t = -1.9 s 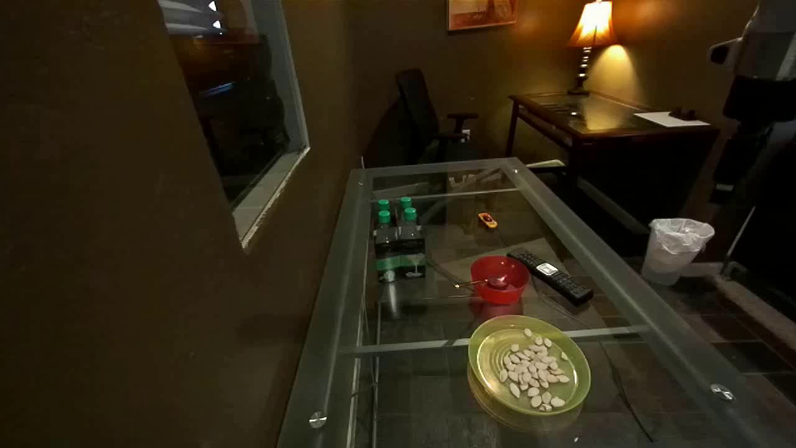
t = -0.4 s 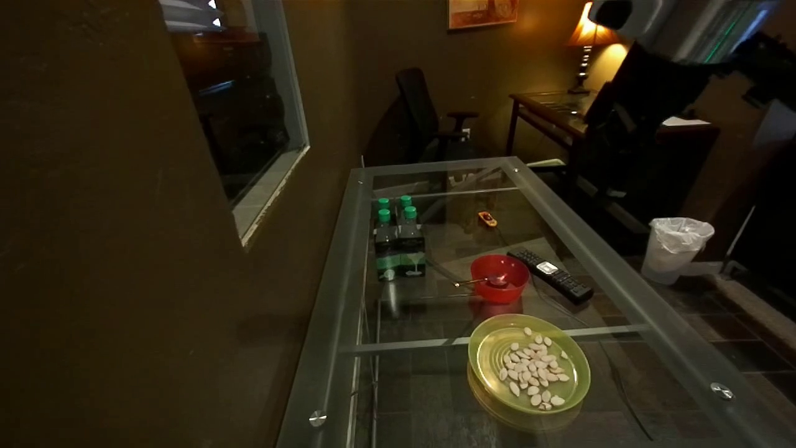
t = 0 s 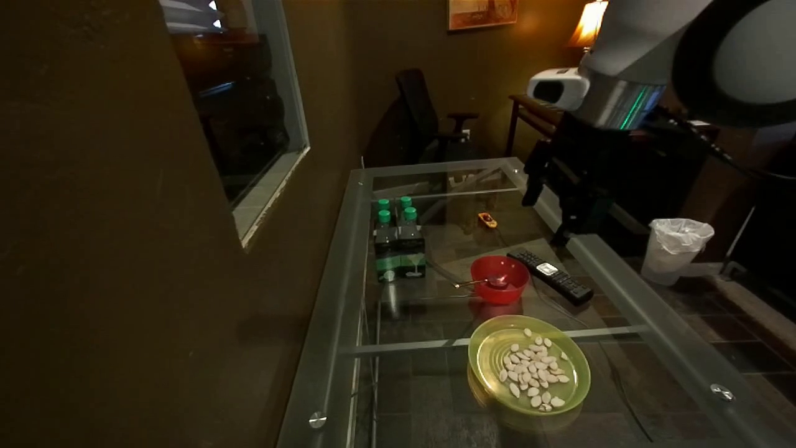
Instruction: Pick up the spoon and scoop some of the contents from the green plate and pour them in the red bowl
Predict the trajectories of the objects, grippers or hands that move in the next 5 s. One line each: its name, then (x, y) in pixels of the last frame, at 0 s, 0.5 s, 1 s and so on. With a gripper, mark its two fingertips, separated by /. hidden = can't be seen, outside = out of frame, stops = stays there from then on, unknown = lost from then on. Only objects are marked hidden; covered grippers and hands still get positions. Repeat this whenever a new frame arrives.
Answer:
metal spoon: (483, 283) (483, 283) (483, 283) (483, 283) (483, 283) (483, 283) (483, 283) (483, 283) (483, 282) (484, 280) (489, 261)
gripper: (529, 204)/(555, 241) (511, 228)/(545, 260) (502, 215)/(538, 249) (482, 217)/(520, 252) (472, 253)/(508, 286) (464, 264)/(492, 292) (465, 273)/(482, 290) (467, 278)/(482, 291) (472, 280)/(479, 286) (476, 281)/(479, 284) (480, 263)/(482, 266)

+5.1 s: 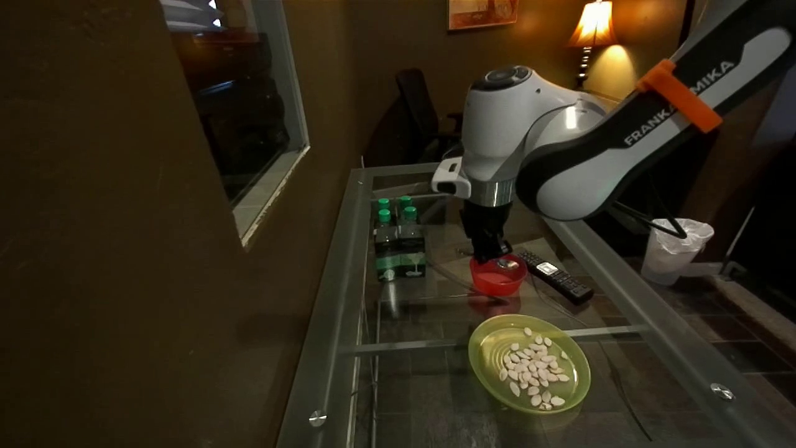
metal spoon: (490, 259) (486, 255) (486, 277) (487, 305) (482, 328) (474, 347) (469, 361) (468, 368) (478, 358) (488, 349) (496, 342)
small cluster of white seeds: (522, 361) (522, 361) (522, 361) (522, 361) (522, 361) (522, 361) (522, 361) (522, 361) (522, 355) (526, 345) (531, 337)
gripper: (480, 258)/(482, 262) (478, 245)/(480, 249) (470, 282)/(474, 286) (476, 294)/(479, 298) (470, 331)/(474, 335) (464, 336)/(467, 340) (455, 353)/(458, 357) (457, 364)/(460, 368) (466, 359)/(469, 363) (477, 348)/(480, 352) (484, 340)/(487, 344)

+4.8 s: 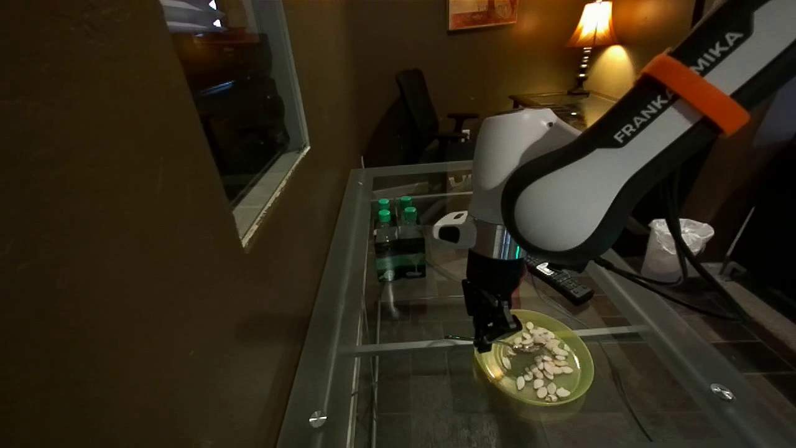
metal spoon: (495, 343) (499, 341) (502, 338) (505, 336) (508, 333) (513, 330) (513, 329) (514, 329) (514, 330) (512, 333) (511, 335)
gripper: (482, 344)/(484, 348) (487, 336)/(490, 340) (491, 339)/(493, 343) (491, 338)/(493, 342) (490, 333)/(492, 337) (492, 328)/(493, 332) (494, 323)/(494, 327) (495, 322)/(496, 327) (495, 325)/(496, 330) (492, 331)/(493, 335) (490, 333)/(491, 339)

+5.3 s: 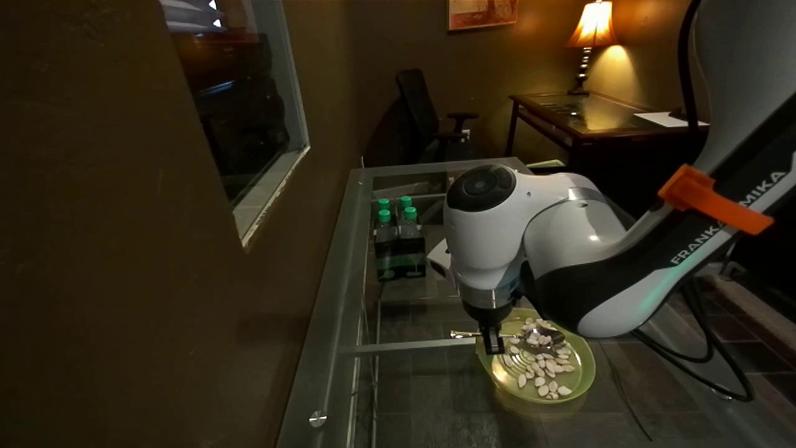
small cluster of white seeds: (539, 337) (538, 334) (531, 327) (530, 320) (530, 323) (531, 328) (530, 331) (528, 332) stops
gripper: (488, 334)/(490, 340) (490, 331)/(491, 337) (485, 328)/(486, 333) (488, 315)/(489, 319) (491, 319)/(492, 324) (493, 333)/(495, 337) (489, 337)/(491, 341) (483, 332)/(485, 336) (483, 336)/(485, 340) (485, 341)/(486, 346) (481, 332)/(491, 353)

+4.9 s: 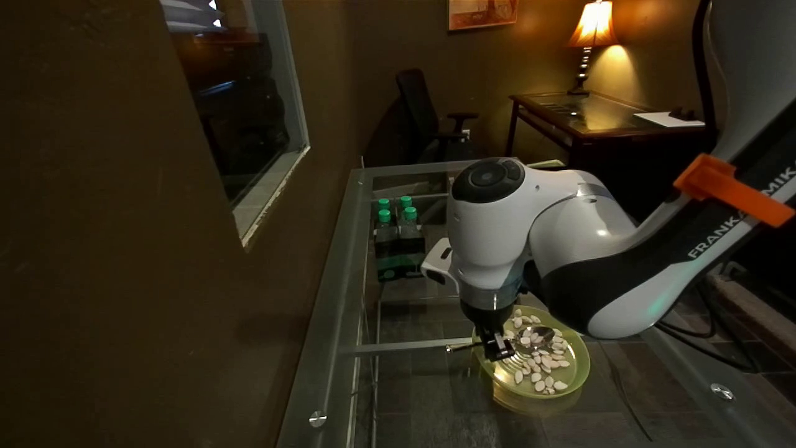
metal spoon: (504, 341) (504, 341) (503, 341) (502, 342) (501, 340) (500, 338) (496, 326) (489, 299) (482, 272) (471, 263) (470, 271)
small cluster of white seeds: (530, 337) (530, 337) (531, 337) (530, 337) (527, 333) (524, 329) (519, 318) (512, 295) (504, 271) (492, 267) (491, 280)
gripper: (481, 333)/(490, 353) (482, 327)/(496, 350) (489, 337)/(500, 351) (495, 335)/(504, 345) (494, 337)/(498, 341) (492, 336)/(495, 340) (497, 339)/(500, 342) (502, 310)/(505, 313) (486, 264)/(489, 266) (465, 264)/(468, 266) (466, 273)/(468, 276)

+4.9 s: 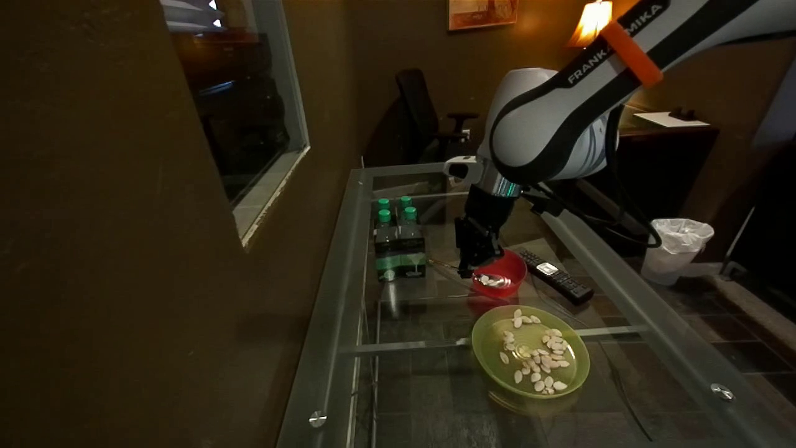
metal spoon: (470, 273) (471, 259) (468, 250) (465, 242) (468, 235) (474, 236) (483, 268) (492, 314) (495, 341) (496, 346) (497, 350)
gripper: (464, 274)/(466, 276) (468, 260)/(470, 263) (457, 247)/(458, 250) (456, 238)/(457, 240) (467, 240)/(468, 242) (476, 242)/(479, 246) (473, 269)/(478, 272) (485, 323)/(489, 327) (491, 343)/(494, 347) (494, 346)/(498, 349) (495, 349)/(498, 352)

